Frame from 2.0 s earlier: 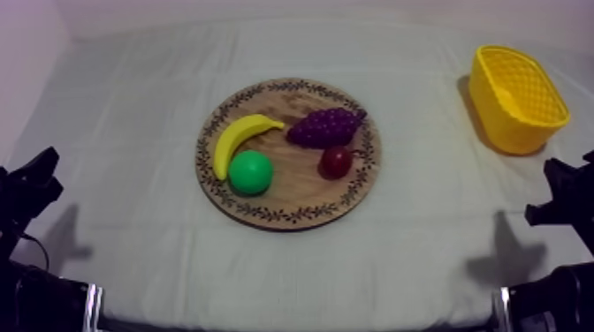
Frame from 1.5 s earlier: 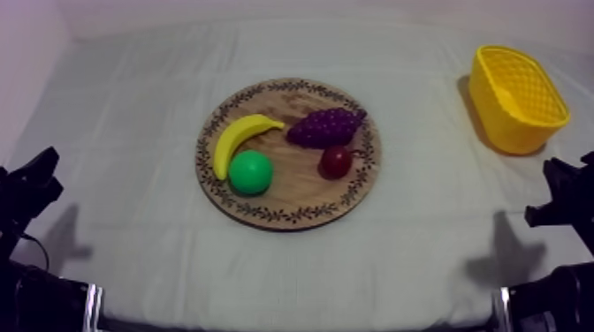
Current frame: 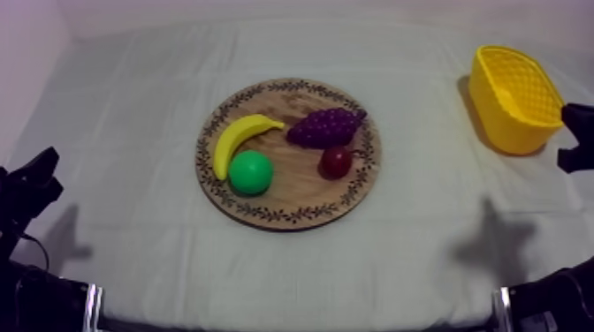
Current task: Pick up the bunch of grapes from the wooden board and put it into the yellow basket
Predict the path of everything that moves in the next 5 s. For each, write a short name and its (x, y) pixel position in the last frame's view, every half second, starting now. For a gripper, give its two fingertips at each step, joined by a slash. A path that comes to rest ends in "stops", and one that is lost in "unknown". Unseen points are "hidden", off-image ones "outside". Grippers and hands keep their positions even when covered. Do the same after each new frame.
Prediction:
purple bunch of grapes: (326, 128) (326, 128) (326, 128) (326, 128) (326, 128) (326, 128) (326, 128) (326, 128) (326, 128) (325, 128) (330, 111)
robot's right gripper: (572, 117)/(573, 117) (554, 59)/(554, 58) (494, 7)/(494, 7) outside (377, 25)/(377, 25) (345, 62)/(345, 61) (337, 79)/(337, 79) (339, 92)/(347, 57) (340, 118)/(348, 71) (335, 140)/(341, 98) (332, 143)/(338, 111)

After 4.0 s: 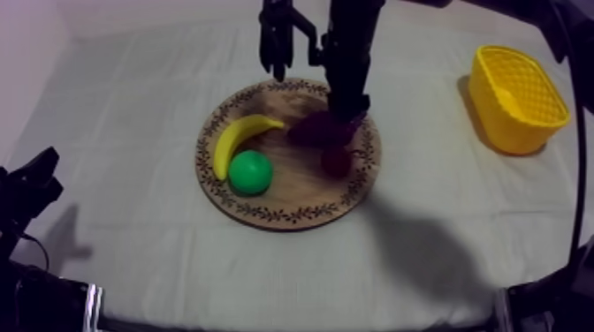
purple bunch of grapes: (326, 128) (325, 128) (330, 111) (341, 67) (398, 33) (484, 6) (527, 16) (531, 54) (527, 89) (524, 100) (521, 111)
robot's right gripper: (340, 118)/(348, 71) (335, 140)/(341, 98) (332, 143)/(338, 111) (338, 105)/(347, 74) (383, 30)/(405, 3) outside (516, 13)/(549, 11) (521, 68)/(552, 65) (512, 95)/(542, 91) (508, 91)/(545, 86) (537, 64)/(565, 61)

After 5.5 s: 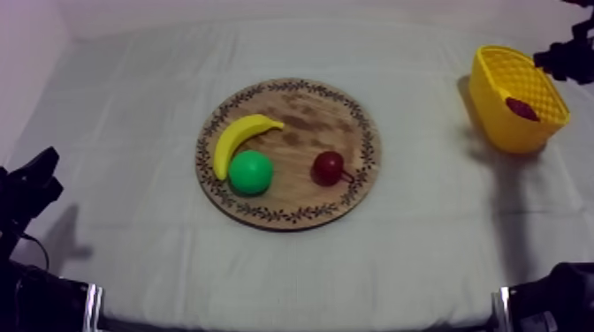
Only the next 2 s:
robot's right gripper: (550, 71)/(576, 69) (556, 114)/(580, 111) (550, 162)/(568, 158) (553, 175)/(557, 174) (552, 174)/(553, 173)

